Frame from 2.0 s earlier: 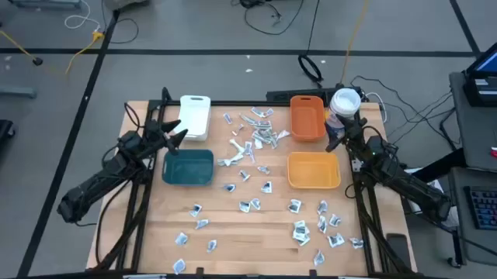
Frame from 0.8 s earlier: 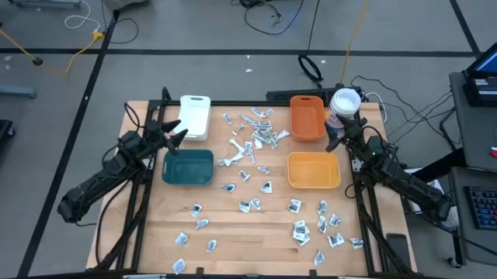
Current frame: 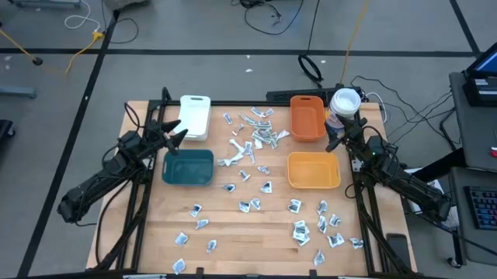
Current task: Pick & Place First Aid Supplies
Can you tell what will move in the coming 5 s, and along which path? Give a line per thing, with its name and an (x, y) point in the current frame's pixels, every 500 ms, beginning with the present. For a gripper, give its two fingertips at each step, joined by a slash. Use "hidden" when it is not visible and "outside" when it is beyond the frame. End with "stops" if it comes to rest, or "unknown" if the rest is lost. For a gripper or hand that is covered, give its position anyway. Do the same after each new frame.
robot's right gripper: (326, 123)/(336, 116) (326, 123)/(336, 116) (326, 123)/(336, 116) (324, 124)/(332, 116) (320, 109)/(328, 100) (298, 108)/(306, 97) (294, 113)/(305, 109) (295, 131)/(308, 132) (294, 137)/(307, 138) (291, 164)/(304, 161) (299, 197)/(312, 192)

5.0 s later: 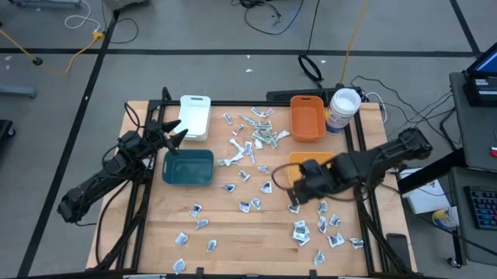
robot's right gripper: (299, 197)/(312, 192) (315, 223)/(328, 217) (318, 225)/(330, 219) (315, 226)/(325, 221) (319, 226)/(319, 226) (319, 226)/(319, 225) (315, 197)/(315, 196) (309, 170)/(310, 169) (311, 170)/(311, 169) (311, 174)/(312, 170) (310, 176)/(318, 173)

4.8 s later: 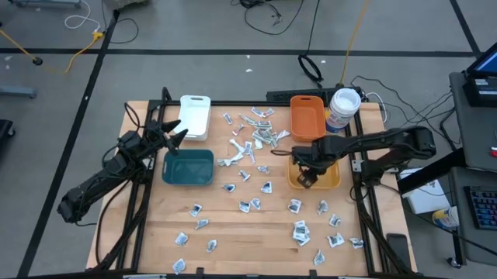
robot's right gripper: (309, 176)/(315, 170) (310, 184)/(318, 183) (316, 200)/(324, 201) (318, 203)/(326, 204) (316, 206)/(324, 207) (320, 208)/(320, 208) (319, 207)/(319, 207) (316, 204)/(316, 204) (314, 178)/(314, 178) (315, 164)/(315, 164) (305, 166)/(305, 165)

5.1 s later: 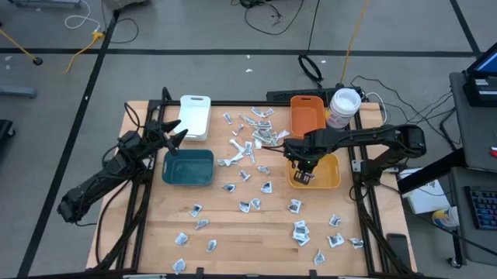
small white wipe packet: (335, 221) (335, 221) (335, 221) hidden hidden hidden hidden hidden hidden hidden (323, 174)
robot's right gripper: (303, 166)/(303, 165) (299, 167)/(308, 161) (301, 180)/(312, 180) (322, 208)/(334, 208) (332, 216)/(344, 216) (330, 219)/(341, 218) (334, 221)/(335, 221) (336, 217)/(336, 217) (325, 201)/(325, 201) (321, 173)/(321, 173) (322, 166)/(322, 166)

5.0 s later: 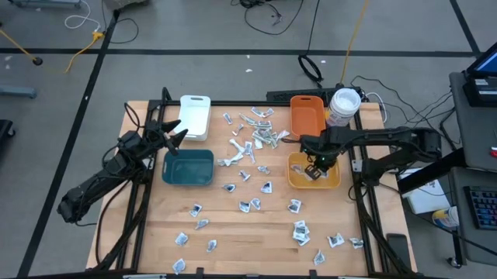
robot's right gripper: (322, 166)/(322, 166) (319, 168)/(319, 167) (314, 172)/(323, 164) (313, 183)/(318, 171) (327, 211)/(327, 197) (349, 233)/(346, 218) (355, 251)/(352, 235) (357, 249)/(354, 233) (356, 246)/(356, 244) (352, 248)/(352, 248) (331, 221)/(331, 221)

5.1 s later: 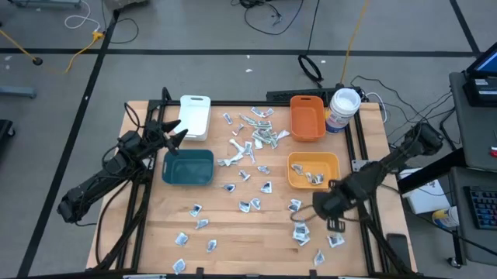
robot's right gripper: (329, 213)/(329, 212) (319, 181)/(319, 181) (318, 163)/(318, 163) (313, 165)/(314, 164) (311, 169)/(315, 163) (310, 173)/(318, 165) (316, 193)/(324, 185) (331, 218)/(340, 211) (335, 234)/(344, 226) (330, 242)/(339, 234) (330, 244)/(334, 240)

